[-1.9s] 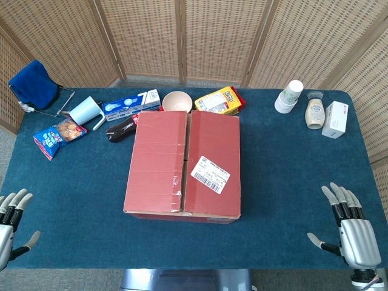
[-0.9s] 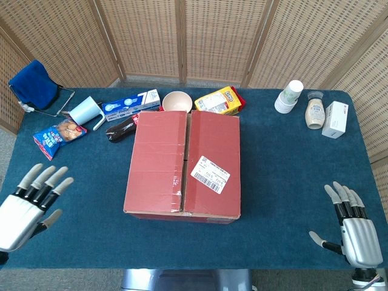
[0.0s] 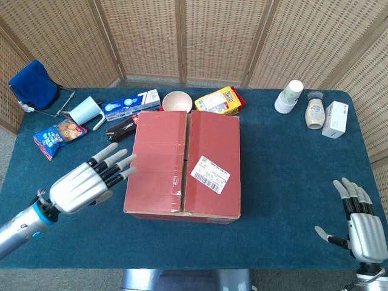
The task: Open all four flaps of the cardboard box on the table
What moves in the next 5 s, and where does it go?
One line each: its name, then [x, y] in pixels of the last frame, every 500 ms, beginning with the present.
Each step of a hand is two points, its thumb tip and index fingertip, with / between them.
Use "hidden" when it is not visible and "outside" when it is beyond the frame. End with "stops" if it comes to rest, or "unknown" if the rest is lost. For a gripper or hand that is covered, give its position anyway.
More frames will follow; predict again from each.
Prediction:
left robot hand: [111, 193]/[135, 169] [144, 182]/[175, 161] [160, 196]/[188, 173] [168, 205]/[192, 180] [167, 207]/[191, 181] [155, 201]/[178, 176] [168, 193]/[197, 170] [181, 186]/[213, 165] [192, 182]/[228, 163] [207, 176]/[246, 153] [227, 170]/[267, 144]
right robot hand: [316, 227]/[335, 181] [319, 223]/[339, 178] [322, 222]/[344, 177] [322, 222]/[345, 177] [322, 222]/[344, 178] [319, 223]/[339, 178] [319, 223]/[339, 178] [319, 223]/[339, 178] [319, 223]/[339, 178] [319, 223]/[339, 178] [321, 222]/[342, 177]

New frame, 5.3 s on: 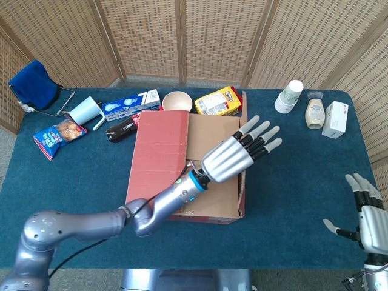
red cardboard box: [187, 165] [196, 166] stops
left robot hand: [242, 168]/[281, 141] [250, 167]/[287, 136] [248, 164]/[288, 133] [212, 153]/[248, 118] [151, 143]/[175, 105] [81, 169]/[91, 132] [35, 203]/[30, 164] [22, 220]/[8, 185] [13, 223]/[0, 188] [13, 225]/[2, 189] [22, 229]/[10, 191]
right robot hand: [324, 220]/[347, 176] [327, 218]/[353, 174] [326, 218]/[351, 174] [324, 219]/[348, 175] [321, 220]/[343, 176] [319, 221]/[338, 176] [317, 219]/[336, 174] [311, 206]/[324, 158] [285, 190]/[285, 141] [264, 184]/[254, 137] [243, 178]/[226, 135]

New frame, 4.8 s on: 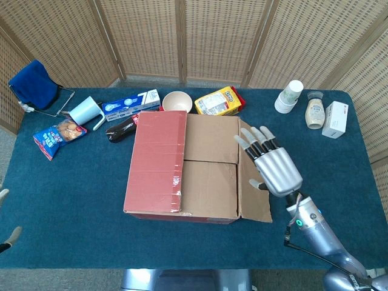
red cardboard box: [196, 167] [196, 167] [196, 167] [196, 167] [196, 167] [196, 167] [196, 167] [196, 166] [196, 165] [191, 164] [178, 162]
left robot hand: [20, 228]/[8, 190] [25, 230]/[14, 192] [27, 230]/[16, 193] [26, 229]/[17, 191] [26, 229]/[16, 191] [26, 229]/[16, 191] [27, 229]/[17, 191] [28, 230]/[19, 193] [32, 232]/[25, 195] stops
right robot hand: [250, 181]/[235, 137] [232, 174]/[213, 132] [216, 176]/[192, 136] [206, 176]/[181, 136] [197, 174]/[171, 134] [193, 172]/[166, 133] [182, 178]/[154, 140] [168, 177]/[139, 134] [146, 175]/[115, 130] [122, 182]/[86, 138] [99, 191]/[57, 150]

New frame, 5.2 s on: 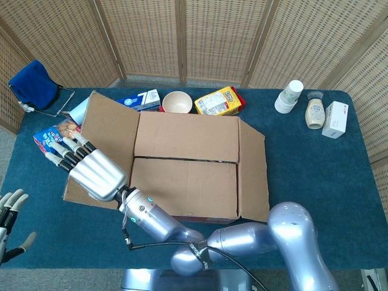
left robot hand: [35, 233]/[28, 196] [38, 234]/[31, 196] [39, 230]/[32, 192] [45, 216]/[40, 177] [58, 196]/[56, 156] [82, 171]/[85, 130] [116, 161]/[126, 121] [150, 167]/[165, 128] [164, 162]/[179, 127] [168, 151]/[184, 112] [167, 129]/[183, 86]
right robot hand: [90, 194]/[47, 155] [127, 173]/[88, 132] [192, 160]/[171, 113] [238, 163]/[229, 116] [273, 161]/[271, 115] [304, 174]/[312, 130] [316, 193]/[334, 149] [326, 200]/[351, 157] [325, 199]/[352, 156] [321, 200]/[346, 157] [317, 202]/[340, 158]

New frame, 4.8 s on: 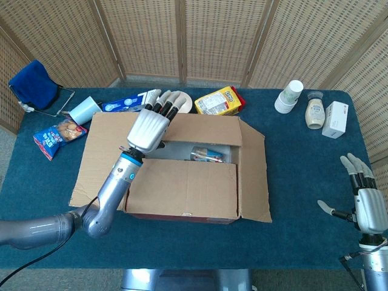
red cardboard box: [173, 166] [174, 162] [175, 152] [175, 153] [174, 157] [174, 158] stops
left robot hand: [168, 143]/[185, 99] [166, 107]/[179, 67] [156, 84]/[166, 43] [152, 94]/[163, 55] [148, 106]/[161, 67] [144, 129]/[160, 92] [148, 162]/[164, 126] [170, 170]/[186, 136] [169, 179]/[186, 147] [171, 185]/[188, 153] [176, 193]/[197, 158]
right robot hand: [318, 201]/[341, 158] [315, 202]/[337, 158] [313, 202]/[333, 158] [312, 202]/[331, 158] [308, 204]/[326, 159] [312, 202]/[331, 158] [326, 197]/[350, 155] [325, 198]/[350, 156] [324, 199]/[349, 156] [322, 200]/[346, 157] [321, 201]/[344, 158]

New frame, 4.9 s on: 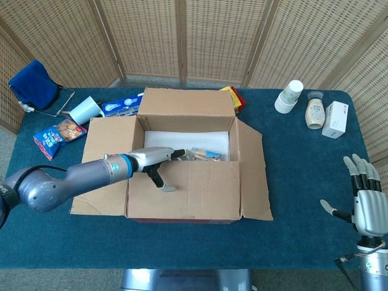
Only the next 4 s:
red cardboard box: [173, 160] [173, 160] [173, 161] [174, 168] [174, 177] stops
left robot hand: [175, 189]/[194, 155] [182, 209]/[209, 172] [190, 231]/[226, 193] [198, 250]/[239, 213] [197, 259]/[234, 228] [195, 250]/[229, 219] [157, 208]/[180, 169] [81, 193]/[87, 151] [22, 216]/[19, 175]
right robot hand: [321, 201]/[345, 158] [320, 202]/[342, 158] [318, 202]/[340, 158] [317, 201]/[339, 158] [317, 202]/[339, 158] [316, 202]/[338, 159] [314, 204]/[336, 160] [312, 206]/[332, 162] [313, 212]/[331, 167]

